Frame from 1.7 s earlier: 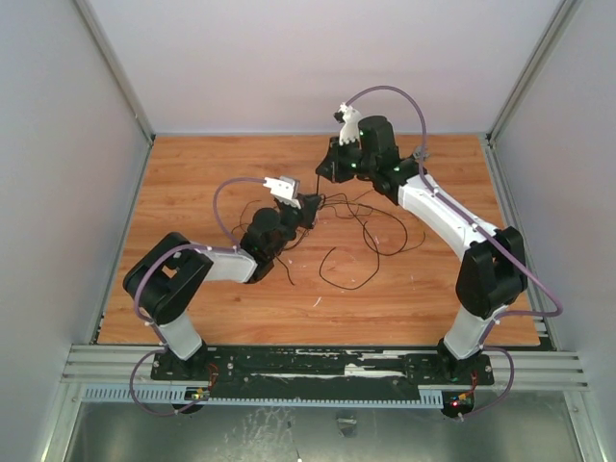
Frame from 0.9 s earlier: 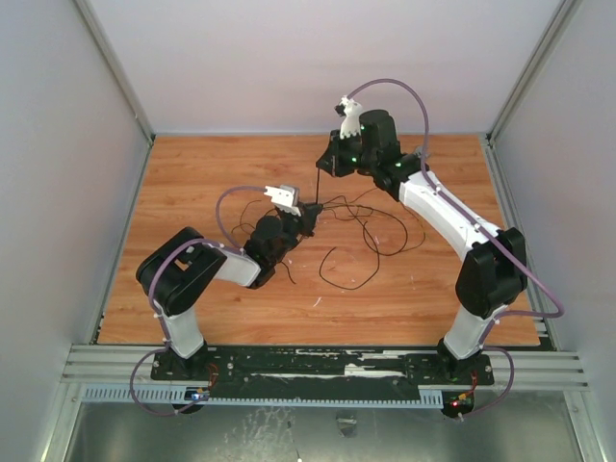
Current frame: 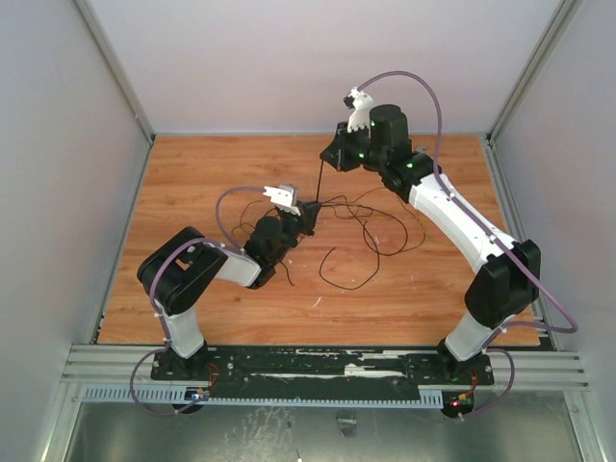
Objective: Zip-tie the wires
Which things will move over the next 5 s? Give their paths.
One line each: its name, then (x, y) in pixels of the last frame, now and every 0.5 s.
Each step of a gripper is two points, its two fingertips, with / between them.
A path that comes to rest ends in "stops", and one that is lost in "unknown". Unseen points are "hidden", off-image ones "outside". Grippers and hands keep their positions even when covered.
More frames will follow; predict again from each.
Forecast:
black zip tie: (320, 182) (321, 181) (322, 172) (320, 166) (317, 167) stops
right gripper: (321, 155)/(322, 159) (328, 152)/(341, 169) (351, 166)/(366, 192) (364, 194)/(379, 220) (352, 206)/(372, 228) (347, 208)/(369, 227) (353, 212)/(372, 230) (360, 217)/(375, 232) (366, 221)/(379, 235) (372, 226)/(382, 237) (379, 231)/(385, 240)

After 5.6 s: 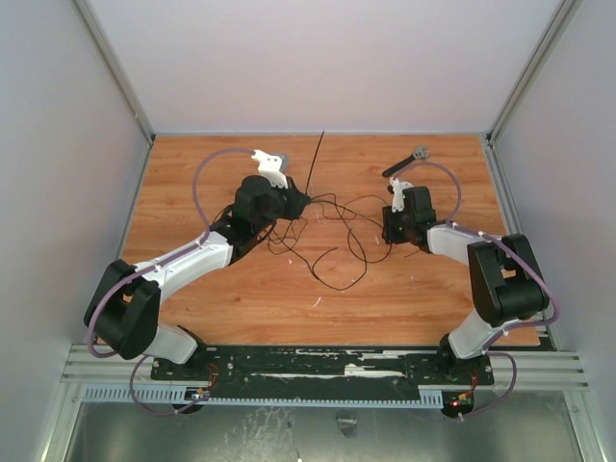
black zip tie: (314, 165) (313, 163) (313, 161) (312, 159) (312, 157) (311, 155) (311, 152) (311, 150) (310, 148) stops
left gripper: (308, 196)/(309, 203) (307, 195)/(308, 201) (307, 193)/(308, 199) (306, 191)/(307, 198) (306, 189)/(306, 196) (305, 187)/(305, 194) (304, 186)/(305, 192) (304, 184)/(304, 190) (303, 182)/(303, 188) stops
right gripper: (386, 236)/(389, 243) (381, 230)/(383, 239) (375, 224)/(376, 235) (370, 218)/(370, 232) (365, 212)/(364, 228) (360, 206)/(357, 224) (354, 200)/(351, 221) (349, 194)/(345, 217) (344, 188)/(339, 213) (338, 182)/(332, 210) (333, 176)/(326, 206)

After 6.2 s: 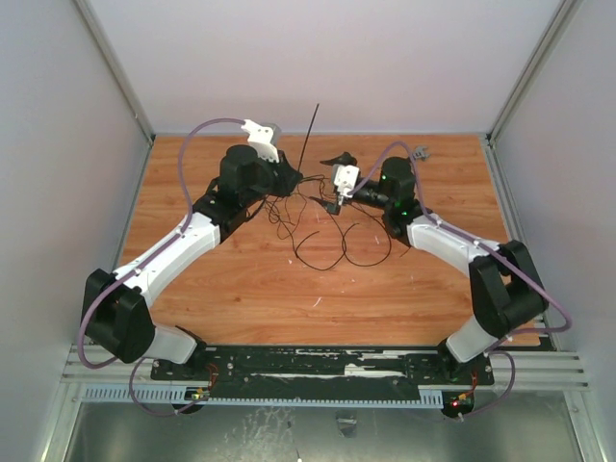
black zip tie: (308, 140) (306, 140) (301, 139) (293, 138) (285, 136) stops
left gripper: (300, 174)/(300, 180) (300, 175)/(300, 181) (297, 175)/(297, 181) (290, 174)/(290, 180) (283, 173)/(284, 179) stops
right gripper: (321, 162)/(311, 197) (312, 172)/(308, 188) (309, 178)/(309, 182) (317, 177)/(318, 181) (324, 176)/(326, 180) (327, 179)/(328, 184) (333, 178)/(330, 188) (346, 172)/(338, 187) (351, 175)/(344, 189) (355, 178)/(350, 191) (360, 181)/(355, 193)

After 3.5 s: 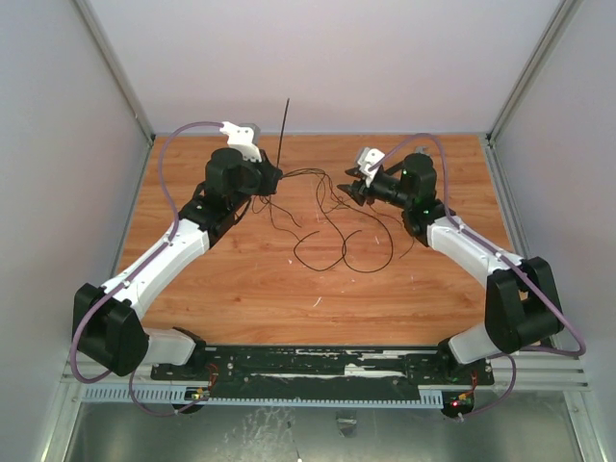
right gripper: (346, 171)/(338, 187) (350, 174)/(343, 189) (355, 177)/(349, 191) (360, 180)/(355, 193) (365, 184)/(360, 195) (369, 187)/(366, 197) (374, 190)/(372, 199) (379, 193)/(377, 201) (384, 196)/(383, 203) (388, 199)/(389, 204) (393, 202)/(394, 206)

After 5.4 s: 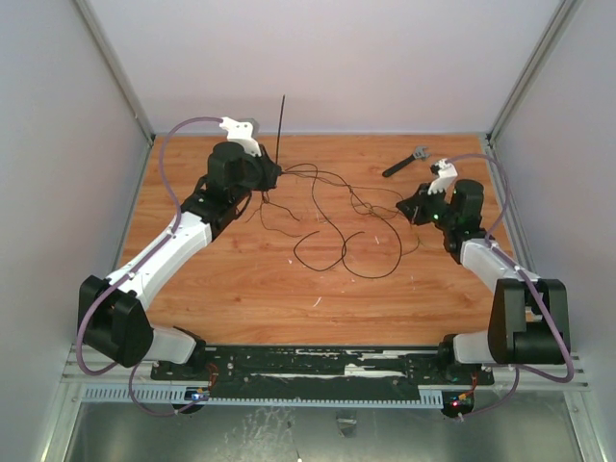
right gripper: (397, 204)/(398, 208) (391, 202)/(393, 206) (386, 199)/(388, 203) (380, 197)/(382, 201) (375, 195)/(377, 199) (370, 192)/(372, 196) (364, 190)/(366, 194) (359, 188)/(361, 192) (353, 185)/(355, 189) (348, 183)/(350, 187) (343, 181)/(345, 185)

